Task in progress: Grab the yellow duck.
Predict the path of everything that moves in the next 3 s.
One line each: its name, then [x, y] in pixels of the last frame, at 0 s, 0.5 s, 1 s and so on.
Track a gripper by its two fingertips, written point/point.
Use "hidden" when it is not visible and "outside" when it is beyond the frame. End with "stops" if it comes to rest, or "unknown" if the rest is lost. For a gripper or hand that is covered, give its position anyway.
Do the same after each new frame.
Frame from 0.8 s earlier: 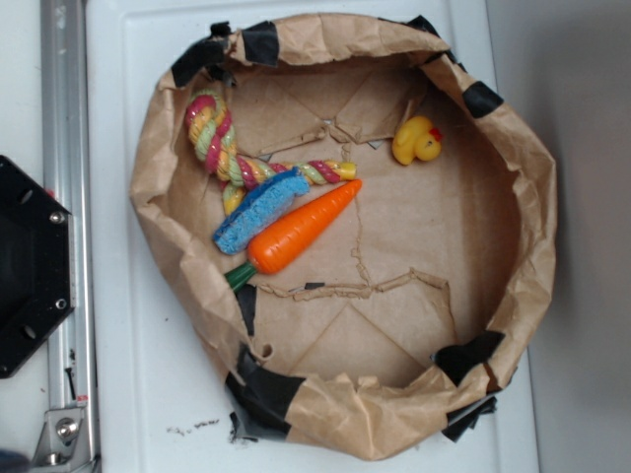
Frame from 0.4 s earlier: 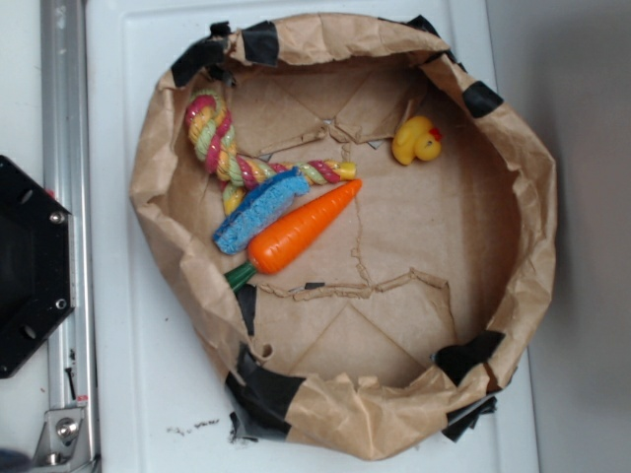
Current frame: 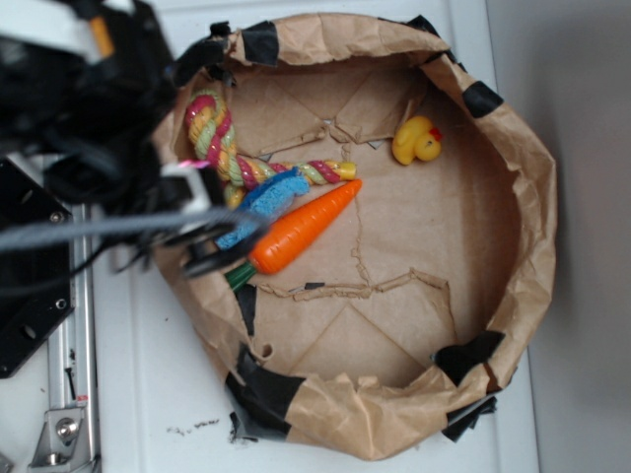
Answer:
black robot gripper: [123, 74]/[153, 158] [275, 74]/[305, 154] [350, 153]/[365, 235] [377, 113]/[390, 191] [406, 106]/[416, 177] [411, 122]/[418, 164] [399, 130]/[407, 172]

